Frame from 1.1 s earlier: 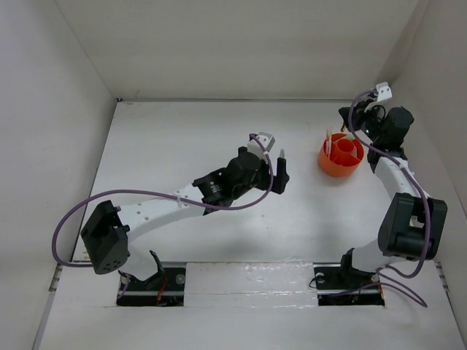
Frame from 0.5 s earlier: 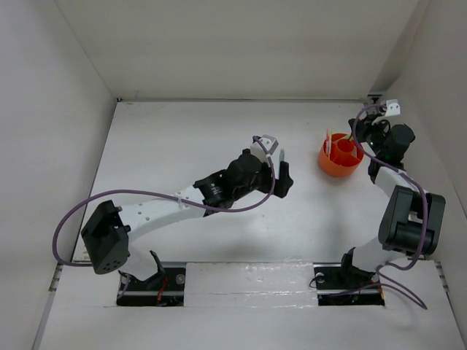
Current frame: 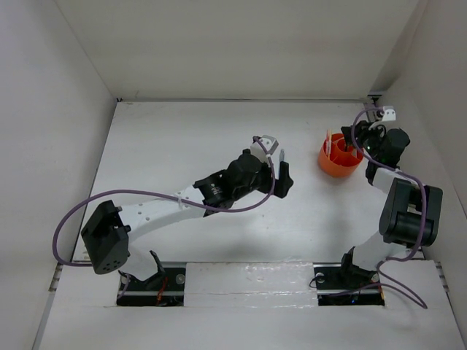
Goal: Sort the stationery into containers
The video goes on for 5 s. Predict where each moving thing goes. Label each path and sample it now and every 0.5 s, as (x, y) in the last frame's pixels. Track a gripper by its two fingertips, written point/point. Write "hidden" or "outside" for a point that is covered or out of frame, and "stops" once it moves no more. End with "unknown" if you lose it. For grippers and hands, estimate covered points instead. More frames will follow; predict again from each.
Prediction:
light blue highlighter: (280, 163) hidden (280, 163) (277, 165) (271, 170) hidden (293, 138) (324, 138) (352, 137) (348, 139) (348, 140)
robot's left gripper: (268, 171)/(292, 181) (274, 161)/(300, 167) (267, 172)/(289, 175) (276, 171)/(278, 171) (267, 171)/(270, 171) (282, 160)/(285, 161) (269, 156)/(293, 163) (268, 172)/(292, 181) (279, 184)/(300, 198) (281, 184)/(302, 198) (257, 158)/(285, 159)
robot's right gripper: (342, 127)/(351, 126) (335, 102)/(359, 102) (331, 111)/(355, 113) (328, 112)/(351, 113) (306, 129)/(321, 130) (278, 137)/(288, 137) (279, 137)/(279, 137) (329, 113)/(329, 113) (349, 119)/(349, 119) (341, 125)/(351, 122) (327, 112)/(352, 109)

